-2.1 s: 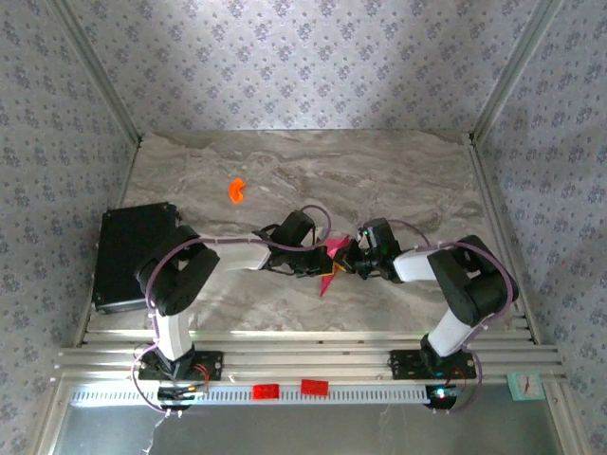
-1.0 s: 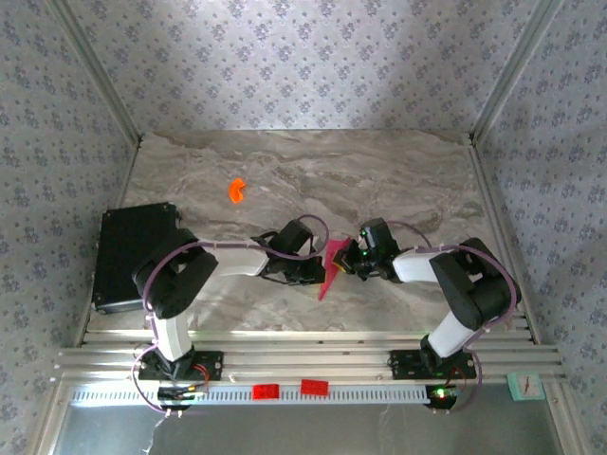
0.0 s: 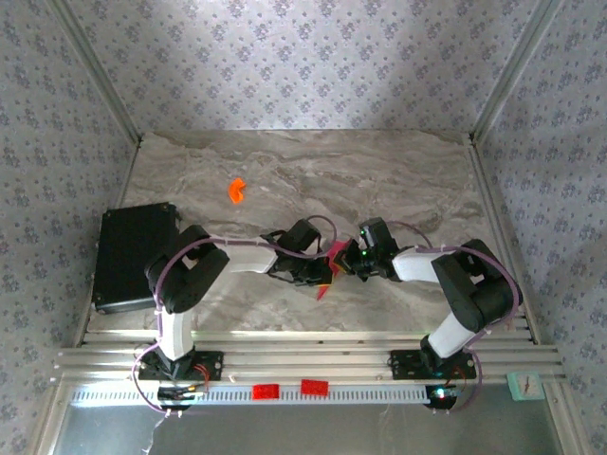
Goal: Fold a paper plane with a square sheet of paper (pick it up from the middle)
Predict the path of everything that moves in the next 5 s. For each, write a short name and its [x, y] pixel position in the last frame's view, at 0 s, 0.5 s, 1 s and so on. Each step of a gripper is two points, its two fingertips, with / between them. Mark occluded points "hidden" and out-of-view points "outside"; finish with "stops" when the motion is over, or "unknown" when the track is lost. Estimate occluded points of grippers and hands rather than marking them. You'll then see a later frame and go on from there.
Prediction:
robot's left gripper: [330, 283]/[331, 283] [323, 297]/[324, 297] [312, 302]/[313, 302] [335, 273]/[335, 273] [328, 281]/[328, 281] [323, 286]/[324, 286] stops

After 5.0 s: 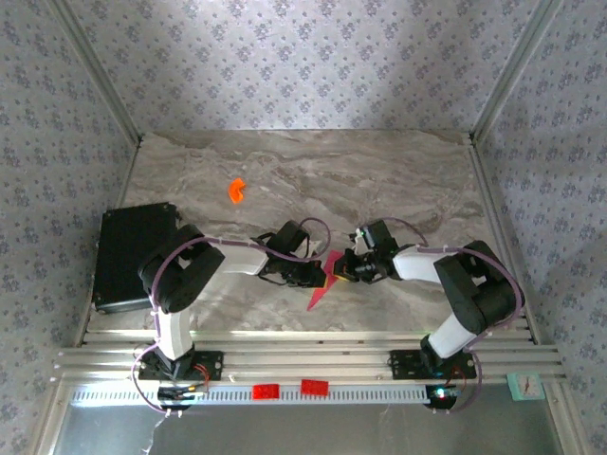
robot's left gripper: [324, 287]/[325, 287] [324, 287]/[324, 287] [324, 287]/[324, 287] [324, 287]/[325, 287] [318, 287]/[318, 287] [334, 275]/[334, 275] [321, 288]/[321, 288] [306, 297]/[307, 297] [309, 298]/[309, 298] [296, 299]/[296, 299] [321, 277]/[321, 277]
robot's right gripper: [334, 272]/[334, 273] [345, 264]/[345, 264] [358, 256]/[359, 256] [344, 256]/[344, 256] [341, 262]/[342, 263] stops

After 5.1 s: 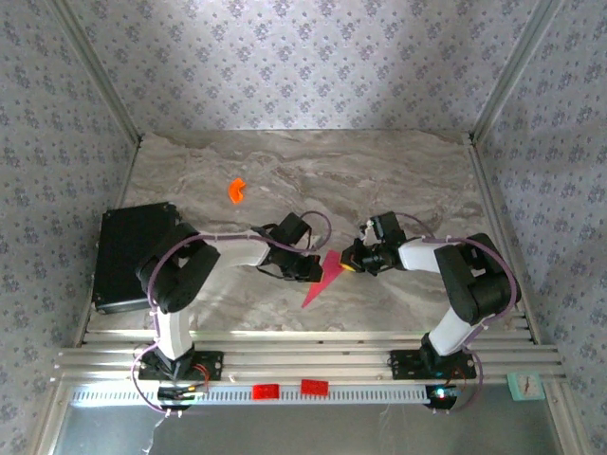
pink paper plane: [326, 272] [330, 271] [332, 270] [331, 270] [331, 269] [331, 270] [332, 271] [328, 264] [323, 259] [320, 265] [320, 267]
robot's left gripper: [320, 280]/[320, 280] [321, 282]/[322, 282] [324, 280]/[325, 280] [311, 255]/[314, 254] [320, 260]/[324, 258] [323, 265]/[327, 264] [327, 267]/[331, 266] [327, 263]/[327, 262] [320, 255]/[320, 255] [317, 258]/[318, 258] [313, 261]/[318, 261]
robot's right gripper: [341, 262]/[341, 262] [350, 254]/[350, 254] [355, 249]/[356, 250] [347, 263]/[352, 267] [344, 273]/[349, 276] [342, 273]/[346, 276] [342, 274]/[346, 276] [344, 271]/[348, 274] [337, 257]/[345, 264] [327, 259]/[336, 266] [332, 265]/[335, 266]

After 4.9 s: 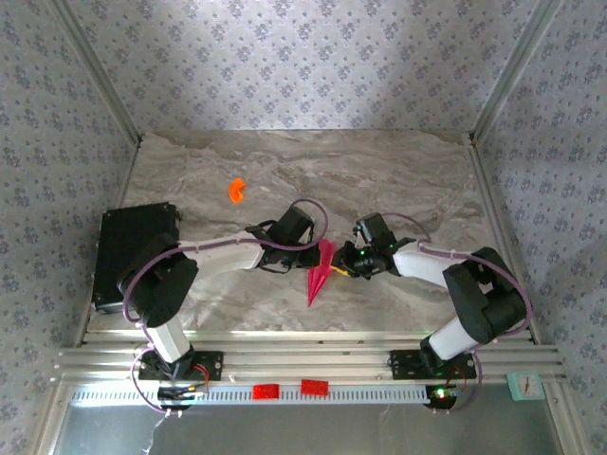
robot's left gripper: [315, 260]/[317, 260] [309, 267]/[320, 267] [312, 273]/[323, 273] [312, 274]/[323, 275] [310, 272]/[322, 274] [308, 270]/[320, 271] [311, 275]/[322, 276] [315, 275]/[325, 276] [317, 273]/[328, 275] [317, 275]/[324, 276] [317, 277]/[321, 277]

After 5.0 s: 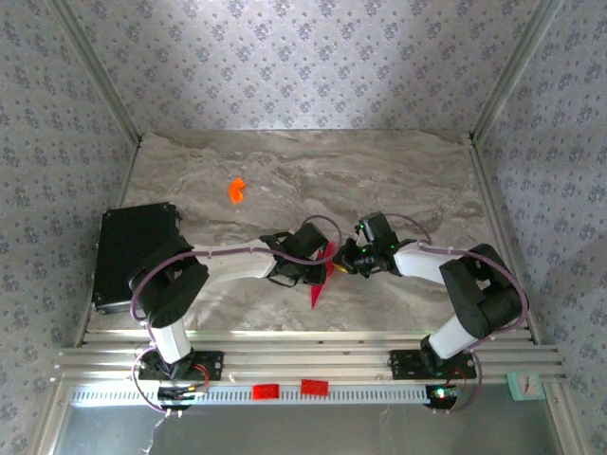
pink paper plane: [321, 270] [321, 270] [317, 267] [313, 252] [311, 255] [308, 259] stops
robot's left gripper: [317, 277]/[321, 277] [316, 278]/[321, 279] [314, 276]/[314, 276] [311, 259]/[312, 259] [303, 265]/[306, 265] [298, 267]/[308, 267] [294, 267]/[310, 266] [291, 250]/[314, 248] [184, 234]/[215, 224] [166, 218]/[197, 213] [163, 220]/[196, 214]
robot's right gripper: [333, 262]/[334, 263] [333, 262]/[334, 263] [335, 257]/[341, 262] [356, 263]/[364, 270] [357, 266]/[365, 274] [357, 264]/[365, 273] [358, 264]/[367, 272] [394, 237]/[412, 249] [415, 229]/[442, 235] [404, 220]/[436, 221] [404, 216]/[436, 218]

